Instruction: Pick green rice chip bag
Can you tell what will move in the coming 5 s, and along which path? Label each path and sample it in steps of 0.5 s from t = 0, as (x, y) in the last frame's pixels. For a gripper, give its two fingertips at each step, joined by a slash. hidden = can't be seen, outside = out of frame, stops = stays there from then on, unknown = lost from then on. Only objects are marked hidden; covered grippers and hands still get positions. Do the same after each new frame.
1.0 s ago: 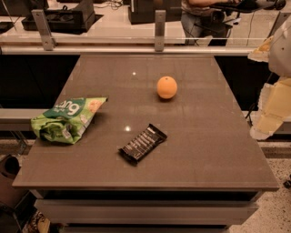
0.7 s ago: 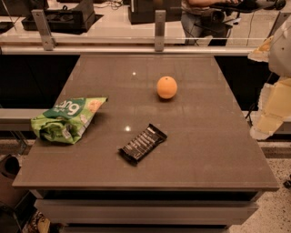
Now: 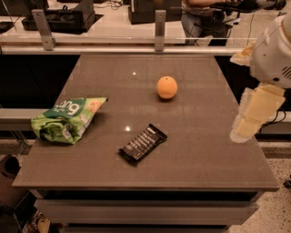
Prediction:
robot gripper: (237, 139)/(231, 60) (202, 144)/(204, 66) (166, 143)/(177, 68) (135, 144)/(148, 71) (109, 143)/(123, 73) (89, 141)/(106, 76) (82, 142)/(98, 82) (76, 144)/(92, 89) (73, 148)/(89, 96) (68, 142)/(82, 90) (63, 130)/(75, 80)

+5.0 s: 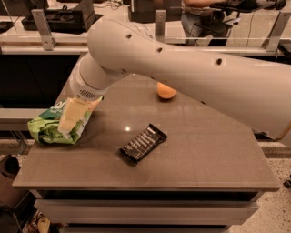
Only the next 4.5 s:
green rice chip bag: (63, 120) (61, 118) (60, 118) (59, 117) (58, 116) (56, 115) (56, 113) (57, 110) (58, 103) (62, 92)
robot gripper: (63, 130)/(75, 80) (59, 133)/(71, 86) (59, 137)/(70, 92) (56, 136)/(65, 95) (55, 133)/(62, 96) (54, 129)/(61, 97) (55, 125)/(61, 95) (56, 122)/(62, 91) (59, 115)/(64, 84) (64, 104)/(69, 73)

